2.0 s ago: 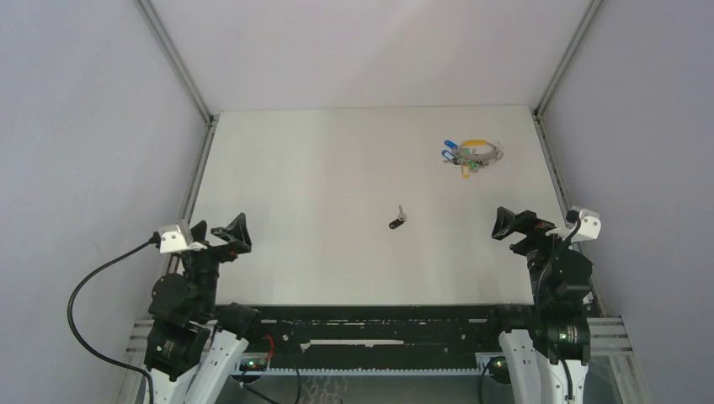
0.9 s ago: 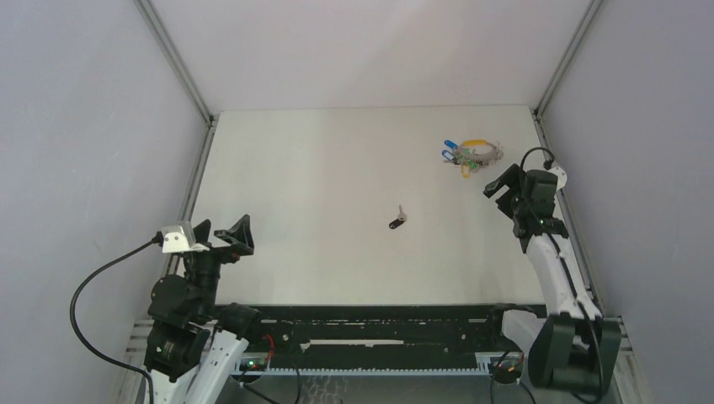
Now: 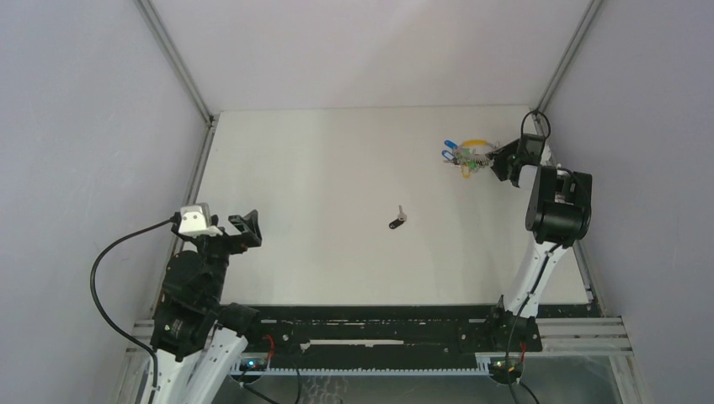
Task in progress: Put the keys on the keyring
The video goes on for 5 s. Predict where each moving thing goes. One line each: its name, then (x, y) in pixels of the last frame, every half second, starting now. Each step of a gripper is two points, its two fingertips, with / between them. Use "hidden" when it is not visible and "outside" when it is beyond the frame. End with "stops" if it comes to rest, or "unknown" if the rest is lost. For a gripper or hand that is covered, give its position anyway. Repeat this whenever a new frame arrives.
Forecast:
large metal keyring with yellow grip and tagged keys: (473, 155) (470, 153) (439, 158) (401, 164) (367, 173) (353, 194) (345, 209) stops
robot's left gripper: (219, 214)/(254, 209) (219, 214)/(254, 209) (220, 213)/(255, 209) (219, 214)/(255, 210) (245, 213)/(276, 211) (281, 208)/(306, 205) (311, 202)/(325, 201) (334, 206)/(339, 207) (342, 214)/(347, 216) (347, 214)/(351, 216) (354, 218)/(356, 219)
robot's right gripper: (490, 155)/(495, 166) (487, 151)/(488, 156) (469, 150)/(469, 151) (419, 157)/(419, 158) (378, 163)/(379, 163) (362, 184)/(362, 184) (356, 194)/(356, 194) (357, 196)/(357, 196) (358, 194)/(358, 194) stops

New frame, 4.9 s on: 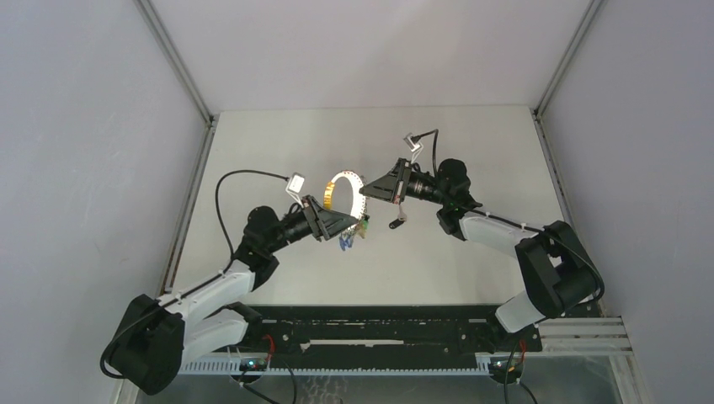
robot's right gripper: (360, 190)/(360, 189) (364, 190)/(365, 189) (381, 195)/(386, 189) (374, 216)/(378, 204) (371, 219)/(373, 213) (367, 219)/(367, 217) stops

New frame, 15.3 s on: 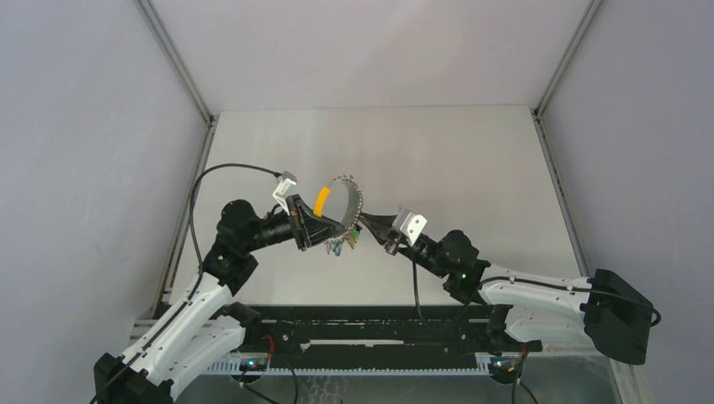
large metal keyring with yellow grip and tagged keys: (339, 213) (339, 211) (338, 210) (336, 210) (339, 221) (344, 235) (348, 236) (343, 238) (335, 240) (328, 237) (325, 241)
robot's left gripper: (344, 227)/(344, 227) (344, 227)/(344, 227) (345, 224)/(345, 224) (345, 224)/(345, 224) (343, 223)/(346, 227) (342, 222)/(343, 223) (341, 222)/(342, 224) (336, 221)/(337, 222) stops
robot's right gripper: (358, 216)/(359, 214) (359, 215)/(359, 214) (361, 213)/(362, 213) (356, 211)/(356, 211) (361, 209)/(362, 208) (358, 214)/(359, 214) (360, 211)/(360, 211) (356, 214)/(357, 213) (357, 216)/(358, 214) (361, 224)/(364, 215) (357, 231)/(359, 222)

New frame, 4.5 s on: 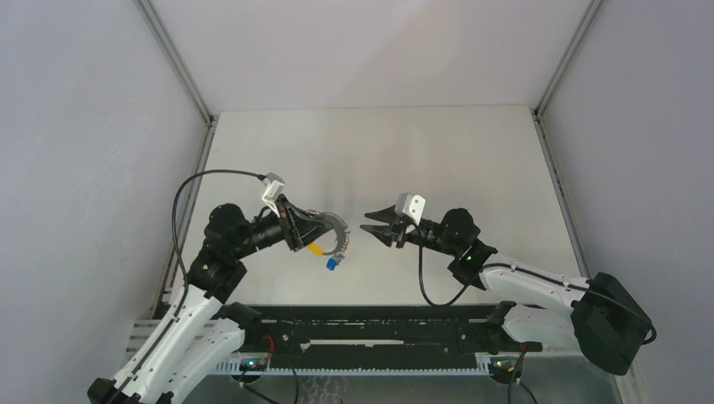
large metal keyring with yellow grip and tagged keys: (328, 237) (325, 241) (324, 244) (327, 246) (330, 246) (336, 233) (341, 220) (344, 215) (340, 213) stops
robot's left gripper: (330, 221)/(332, 223) (334, 223)/(336, 226) (336, 237)/(338, 241) (340, 237)/(341, 241) (341, 237)/(343, 241) (328, 226)/(336, 238) (335, 222)/(342, 231) (343, 219)/(346, 223) (342, 223)/(342, 223) (333, 220)/(333, 220) (331, 222)/(331, 222)
robot's right gripper: (361, 224)/(364, 216) (356, 232)/(358, 223) (354, 242)/(357, 220) (341, 245)/(341, 228) (341, 239)/(341, 238) (351, 218)/(351, 217) (357, 209)/(357, 209) (358, 206)/(358, 205) (358, 207)/(358, 205) (365, 210)/(369, 200) (356, 224)/(360, 215)

